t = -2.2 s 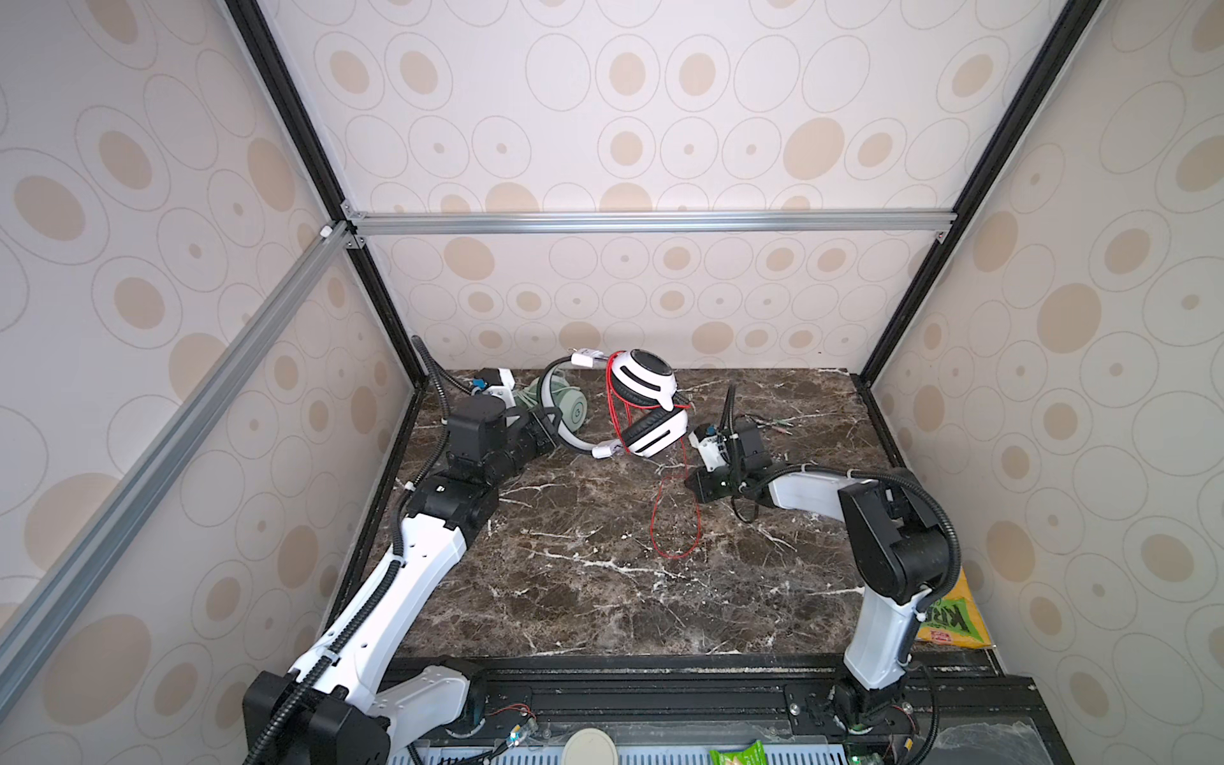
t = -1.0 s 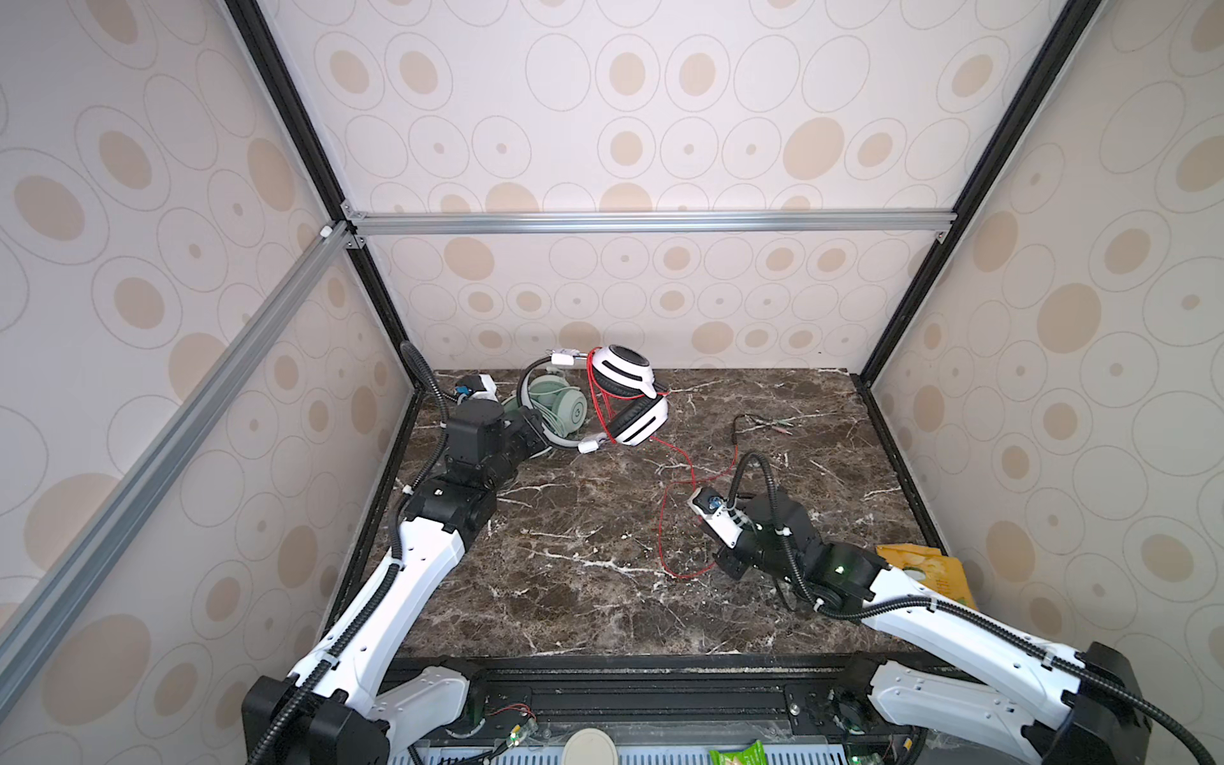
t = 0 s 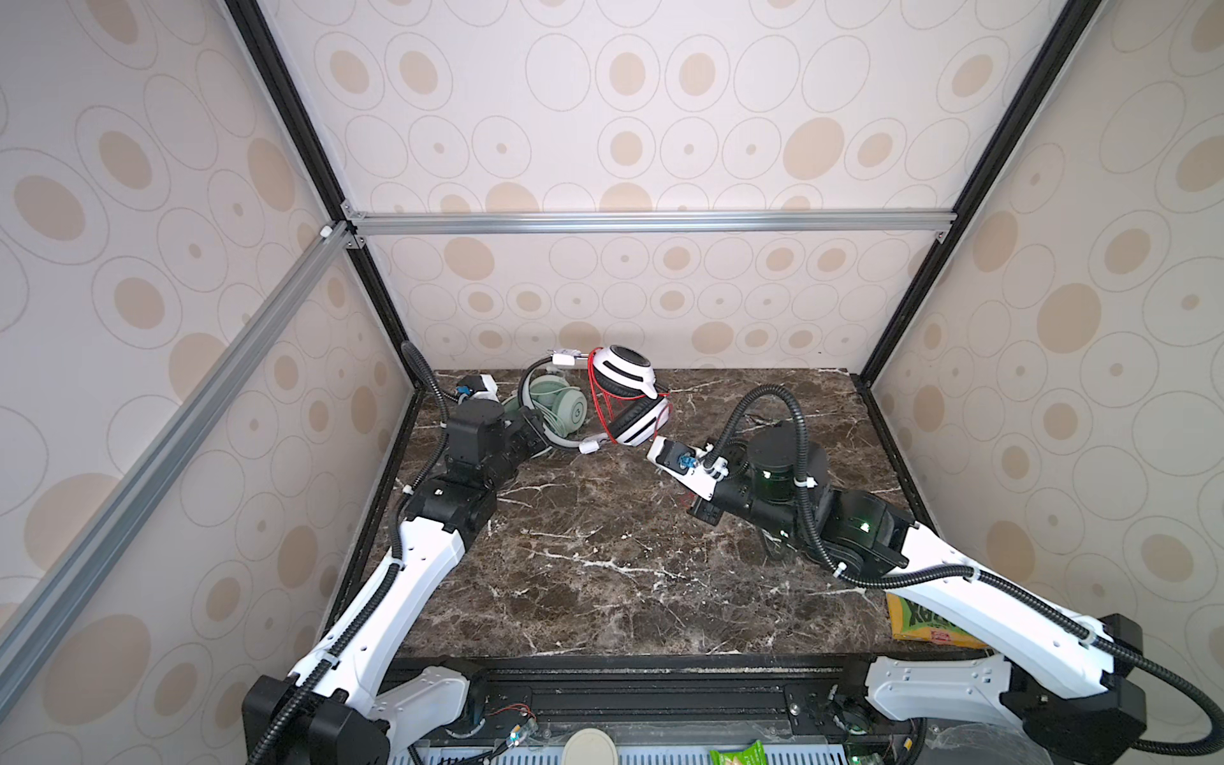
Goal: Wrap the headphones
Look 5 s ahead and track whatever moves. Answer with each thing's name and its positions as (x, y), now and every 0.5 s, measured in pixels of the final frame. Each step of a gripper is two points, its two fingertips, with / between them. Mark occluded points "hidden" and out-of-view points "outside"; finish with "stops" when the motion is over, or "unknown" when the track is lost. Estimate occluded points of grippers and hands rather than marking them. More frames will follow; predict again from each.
right gripper: (688, 509)/(696, 514) (703, 518)/(710, 524) (708, 548)/(716, 556) (693, 576)/(701, 586) (669, 526)/(685, 545) (631, 480)/(645, 495) (614, 467)/(625, 480) (611, 470)/(622, 483) (608, 473)/(619, 486) (604, 476)/(616, 490) (626, 514)/(635, 522)

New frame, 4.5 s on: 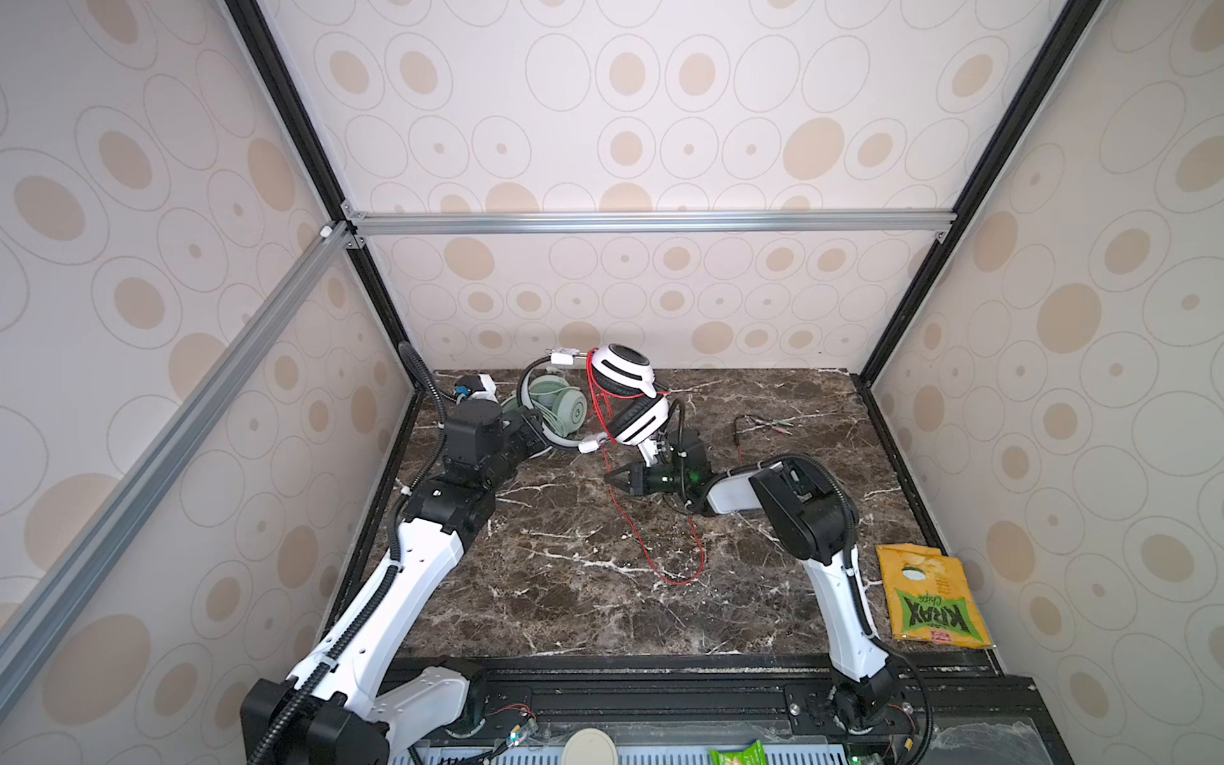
white and black headphones with red cable: (604, 398) (602, 397) (600, 398) (596, 403) (586, 403) (578, 409) (618, 434) (637, 443) (650, 449) (654, 449) (664, 458)
left gripper: (530, 411)/(535, 425) (528, 410)/(533, 423) (525, 410)/(531, 423) (521, 411)/(527, 425) (515, 411)/(521, 424) (507, 411)/(514, 423) (557, 426)/(564, 438) (573, 433)/(580, 445) (580, 437)/(586, 451) (583, 439)/(589, 453) (590, 447)/(596, 462)
right gripper: (604, 476)/(616, 490) (626, 514)/(635, 522) (651, 551)/(657, 556) (664, 579)/(670, 585) (657, 592)/(663, 598) (690, 599)/(696, 602) (708, 560)/(713, 564) (701, 486)/(706, 490) (693, 407)/(697, 412) (685, 397)/(689, 403) (678, 404)/(680, 410)

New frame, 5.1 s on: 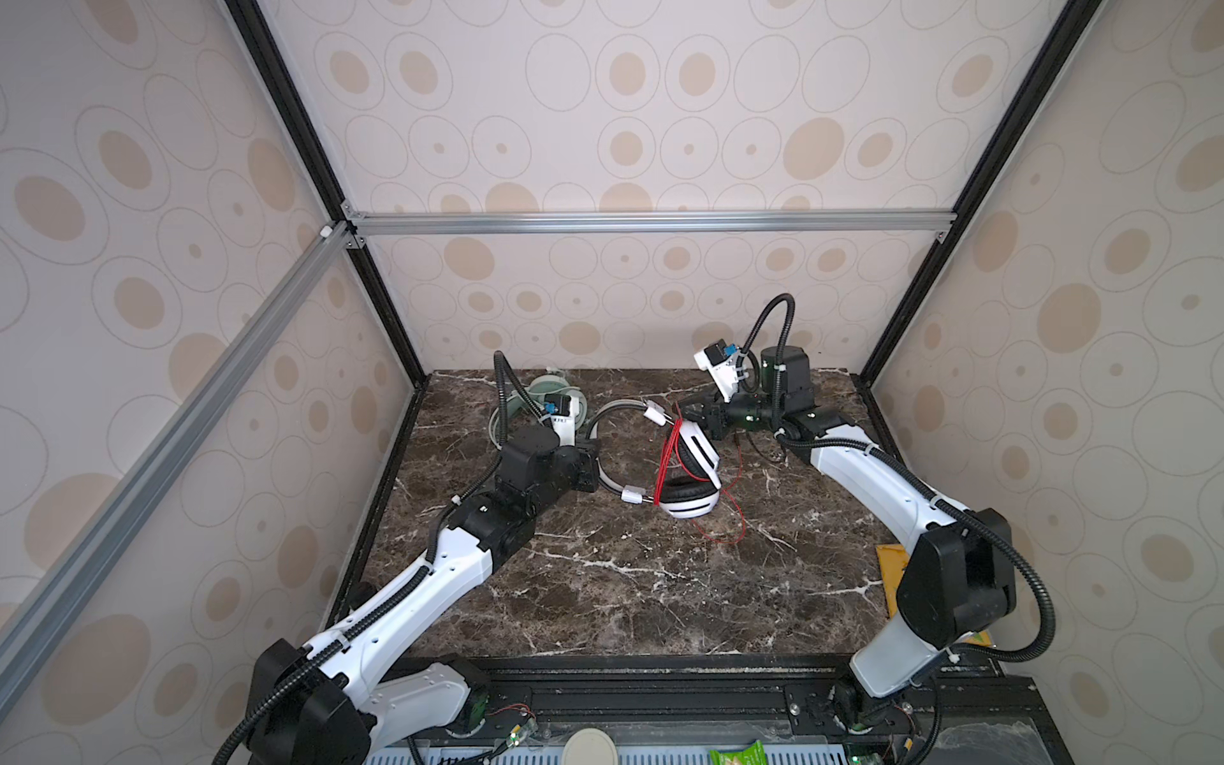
white and black headphones with red cable: (665, 459) (671, 464) (679, 454) (683, 451) (677, 463) (672, 467) (643, 439) (617, 418) (608, 413) stops
left gripper: (591, 448)/(597, 463) (600, 451)/(604, 466) (608, 443)/(611, 459) (610, 438)/(612, 453) (607, 448)/(611, 463) (601, 444)/(603, 460) (571, 431)/(575, 446) (544, 425)/(551, 439) stops
right gripper: (677, 405)/(679, 411) (679, 398)/(681, 404) (693, 365)/(695, 370) (694, 355)/(696, 360) (680, 388)/(682, 394) (701, 426)/(703, 432) (691, 471)/(696, 478) (695, 494)/(700, 504) (692, 503)/(699, 514) (668, 505)/(674, 517) (640, 506)/(645, 518)

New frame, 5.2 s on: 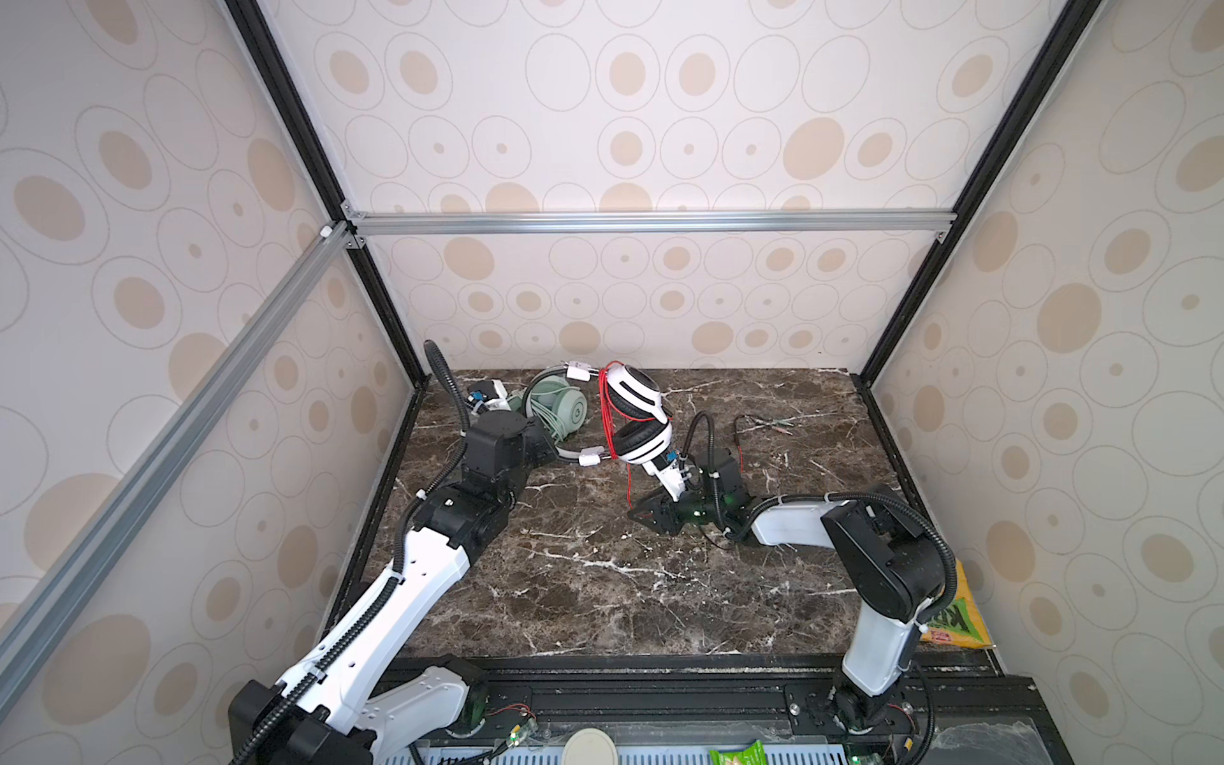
white and black headphones with red cable: (608, 413) (608, 413) (600, 422) (604, 419) (601, 419) (599, 417) (625, 435) (637, 443) (639, 444) (640, 442) (638, 433)
left gripper: (535, 425)/(543, 438) (535, 425)/(543, 438) (529, 428)/(536, 441) (530, 427)/(537, 440) (528, 426)/(536, 440) (528, 425)/(535, 438) (558, 431)/(566, 443) (572, 435)/(580, 447) stops
right gripper: (627, 507)/(633, 518) (629, 514)/(633, 518) (638, 560)/(641, 564) (626, 574)/(631, 578) (628, 582)/(634, 586) (674, 577)/(680, 581) (683, 548)/(689, 552) (677, 500)/(682, 504) (663, 450)/(669, 454) (671, 412)/(679, 419) (727, 434)/(735, 450)

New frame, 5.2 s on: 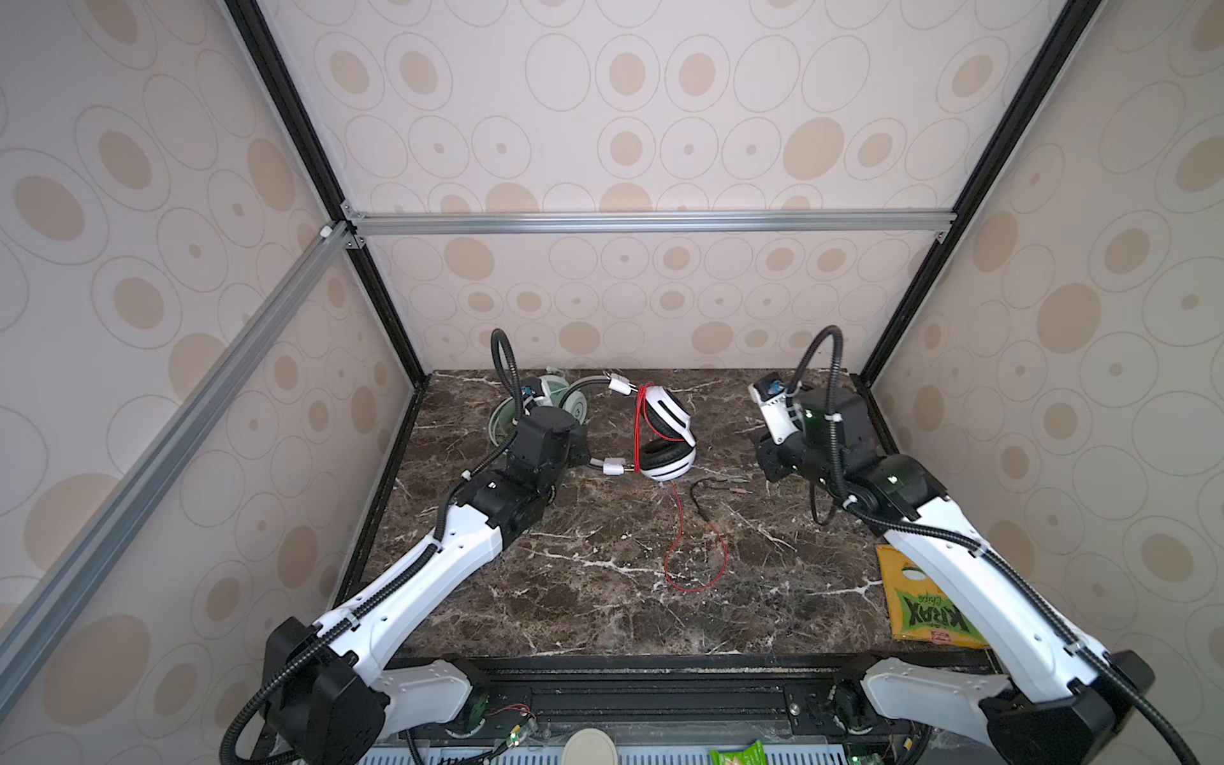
white and black headphones with red cable: (637, 428) (649, 379) (651, 358) (654, 338) (642, 346) (627, 356) (636, 389) (648, 422) (669, 441) (690, 460) (700, 480)
left gripper: (570, 425)/(578, 438) (575, 378)/(582, 392) (570, 362)/(578, 377) (566, 345)/(574, 362) (555, 357)/(564, 372) (543, 371)/(552, 385) (571, 393)/(580, 404) (601, 414)/(611, 424) (614, 429)/(621, 441) (628, 444)/(632, 458) (635, 451)/(635, 467)
right gripper: (753, 444)/(761, 465) (719, 487)/(727, 502) (685, 485)/(694, 499) (651, 482)/(660, 496) (648, 513)/(656, 523) (648, 548)/(654, 554) (674, 541)/(680, 547) (701, 527)/(706, 533) (711, 485)/(717, 491) (722, 443)/(728, 449) (726, 425)/(730, 431)

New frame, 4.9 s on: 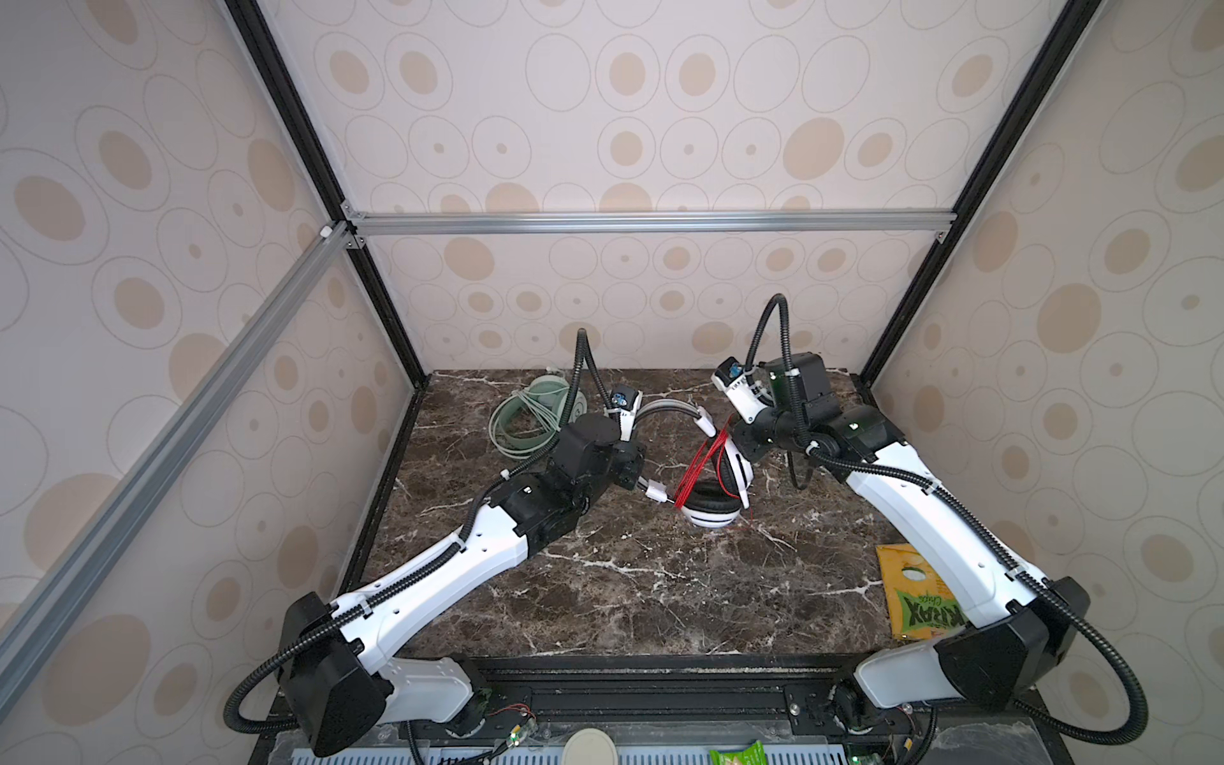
white and black headphones with red cable: (696, 465) (682, 471) (653, 409) (663, 360) (672, 326) (673, 352) stops
left gripper: (631, 448)/(635, 463) (615, 434)/(614, 450) (580, 386)/(583, 402) (583, 347)/(587, 363) (587, 321)/(593, 338) (595, 347)/(602, 362) (600, 350)/(608, 365) (604, 346)/(612, 361) stops
right gripper: (727, 430)/(731, 436) (716, 429)/(719, 435) (698, 446)/(703, 455) (690, 453)/(695, 464) (683, 462)/(688, 473) (683, 477)/(688, 489) (690, 478)/(696, 490) (685, 472)/(690, 484) (658, 474)/(665, 486) (654, 477)/(661, 486) (653, 486)/(657, 491)

